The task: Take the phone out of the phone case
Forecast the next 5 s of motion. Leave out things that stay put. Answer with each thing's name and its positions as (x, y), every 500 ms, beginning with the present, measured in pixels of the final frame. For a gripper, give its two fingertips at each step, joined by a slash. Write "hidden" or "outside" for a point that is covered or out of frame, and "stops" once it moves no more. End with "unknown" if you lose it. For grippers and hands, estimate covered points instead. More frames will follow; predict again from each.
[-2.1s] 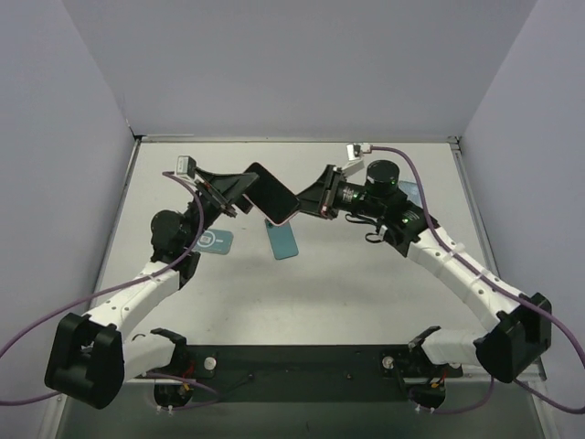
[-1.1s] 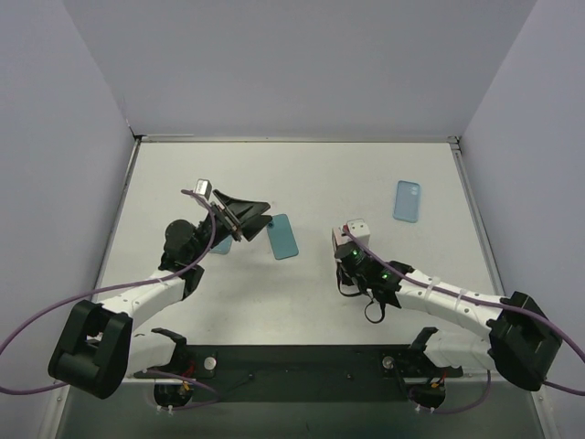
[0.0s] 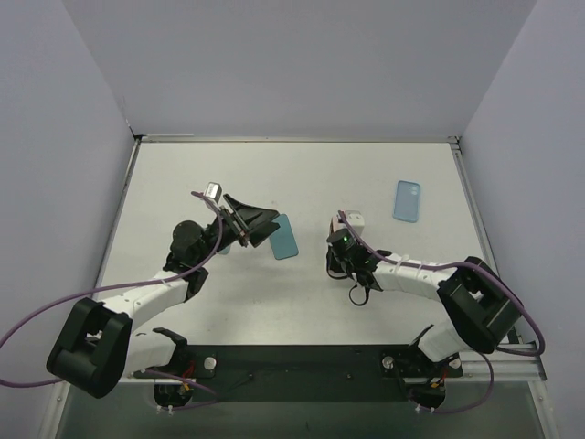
black phone: (333, 244) (328, 245) (324, 249) hidden hidden (306, 257) (310, 262) hidden hidden (316, 271) (316, 271)
pink phone case: (334, 244) (329, 245) (325, 249) hidden hidden (308, 257) (311, 261) hidden hidden hidden hidden
robot's left gripper: (278, 224)/(278, 212) (280, 227)/(281, 214) (291, 259)/(298, 243) (283, 280)/(290, 264) (297, 282)/(303, 269) (301, 275)/(308, 264) (296, 277)/(306, 266) (289, 265)/(304, 254) (284, 273)/(301, 263) (290, 281)/(308, 274) (296, 279)/(313, 272)
robot's right gripper: (332, 259)/(337, 260) (327, 255)/(331, 255) (329, 272)/(333, 272) (325, 275)/(329, 273) (324, 274)/(327, 273) (304, 274)/(308, 273) (307, 281)/(310, 280) (345, 281)/(349, 280) (336, 280)/(339, 279) stops

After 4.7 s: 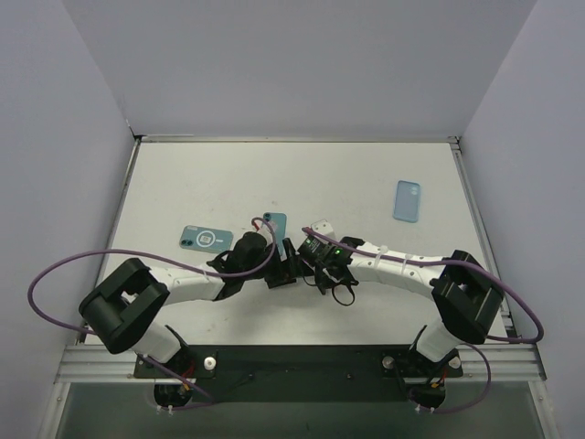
black phone: (316, 271) (315, 272) (314, 272) (310, 272) (310, 241) (319, 223) (319, 227) stops
pink phone case: hidden hidden hidden hidden (399, 215) (421, 234) (424, 238) stops
robot's left gripper: (295, 279)/(313, 272) (299, 281)/(316, 274) (307, 280)/(321, 277) (306, 282)/(307, 282) (305, 256)/(306, 255) (315, 235)/(316, 234) (307, 238)/(325, 231) (274, 233)/(299, 226) (207, 247)/(232, 231) (205, 244)/(225, 227) (205, 251)/(223, 232)
robot's right gripper: (332, 281)/(335, 280) (331, 281)/(334, 280) (330, 281)/(334, 280) (333, 279)/(336, 278) (388, 229)/(391, 231) (416, 231)/(423, 249) (411, 232)/(423, 262) (348, 229)/(376, 245) (324, 244)/(355, 253) (324, 246)/(354, 254) (325, 249)/(355, 257)

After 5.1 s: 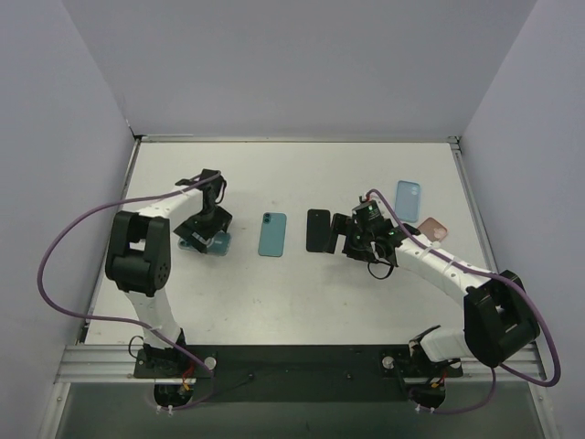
teal phone in clear case with white ring: (205, 241) (202, 245) (200, 247) (200, 247) (199, 249) (209, 255) (219, 262) (228, 265) (236, 256) (274, 224) (277, 220)
robot's left gripper: (204, 253)/(222, 233) (203, 258)/(221, 237) (200, 264)/(217, 243) (198, 261)/(215, 240) (198, 263)/(213, 244) (221, 282)/(241, 264) (226, 283)/(246, 265) (225, 281)/(245, 263) (231, 273)/(250, 254) (244, 253)/(261, 235) (253, 233)/(258, 219)
robot's right gripper: (324, 250)/(355, 257) (324, 252)/(354, 259) (324, 254)/(354, 261) (324, 255)/(354, 262) (324, 256)/(354, 263) (312, 252)/(339, 259) (253, 284)/(275, 289) (240, 274)/(254, 277) (246, 266)/(248, 267) (284, 238)/(286, 239) (290, 235)/(291, 237)

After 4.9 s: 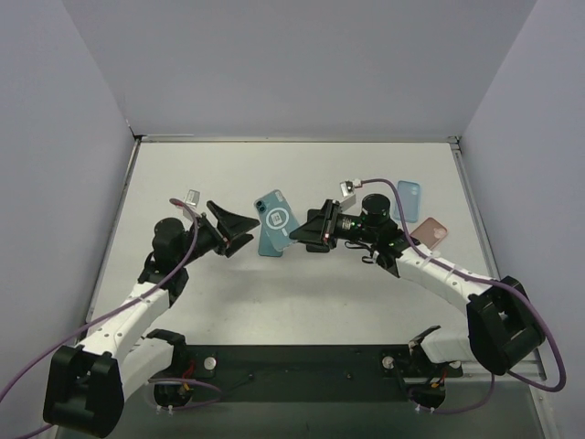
teal phone in clear case with white ring: (278, 219) (268, 225) (262, 229) (260, 230) hidden hidden hidden (307, 230) (300, 224) (288, 215) (284, 214)
robot's left gripper: (252, 235)/(258, 221) (258, 223)/(259, 210) (257, 211)/(257, 209) (248, 216)/(250, 213) (241, 234)/(244, 231) (238, 241)/(241, 238) (239, 241)/(249, 232) (252, 225)/(268, 209) (265, 231)/(277, 215) (273, 224)/(278, 211) (277, 214)/(279, 207)
robot's right gripper: (291, 235)/(291, 236) (284, 241)/(284, 243) (280, 242)/(281, 245) (270, 252)/(296, 242) (257, 273)/(281, 250) (252, 267)/(265, 254) (259, 259)/(262, 256) (300, 246)/(304, 244) (307, 236)/(309, 237) (297, 226)/(298, 228) (295, 225)/(295, 227)

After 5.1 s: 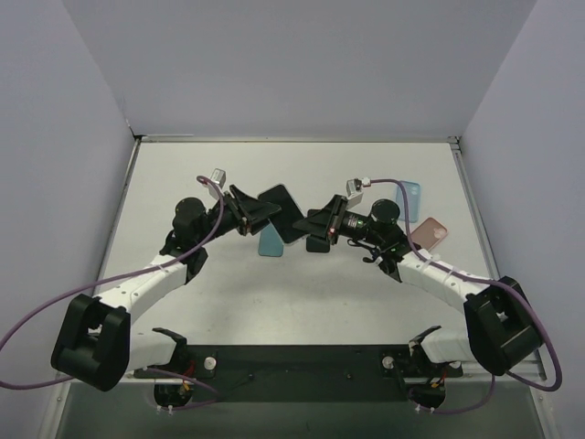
teal phone in clear case with white ring: (283, 214) (283, 211) (282, 209) (279, 208) (275, 207) (273, 206) (272, 204) (268, 197) (259, 175) (251, 152) (248, 146)
robot's left gripper: (279, 213)/(280, 206) (282, 207)/(282, 206) (282, 206)/(282, 205) (279, 203)/(279, 202) (278, 204)/(279, 199) (280, 202)/(280, 201) (280, 201)/(280, 200) (274, 196)/(274, 194) (267, 165)/(265, 164) (256, 146)/(255, 144) (252, 137)/(251, 136)
robot's right gripper: (294, 224)/(294, 226) (292, 221)/(292, 224) (303, 219)/(302, 225) (295, 222)/(295, 223) (287, 222)/(287, 224) (292, 221)/(292, 225) (297, 220)/(296, 222) (295, 211)/(294, 214) (292, 177)/(289, 181) (285, 158)/(282, 162) (282, 152)/(279, 156)

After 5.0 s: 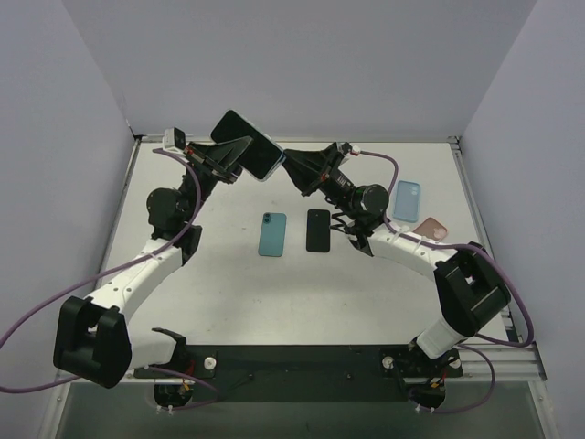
teal phone in clear case with white ring: (248, 145) (242, 144) (238, 143) (240, 146) (250, 158) (263, 176) (284, 192) (345, 212) (351, 234) (347, 257) (340, 257)
robot's left gripper: (252, 137)/(251, 136) (247, 137)/(245, 136) (243, 133)/(241, 132) (248, 139)/(247, 138) (252, 143)/(251, 142) (271, 172)/(269, 167) (286, 202)/(286, 190) (288, 212)/(289, 204) (294, 219)/(297, 209) (296, 220)/(299, 211) (298, 223)/(302, 214)
robot's right gripper: (282, 152)/(279, 156) (277, 156)/(276, 159) (270, 153)/(271, 155) (257, 166)/(258, 168) (249, 179)/(249, 180) (270, 201)/(271, 202) (299, 208)/(300, 210) (349, 224)/(352, 226) (356, 261)/(360, 262) (351, 277)/(355, 277) (346, 276)/(349, 276)

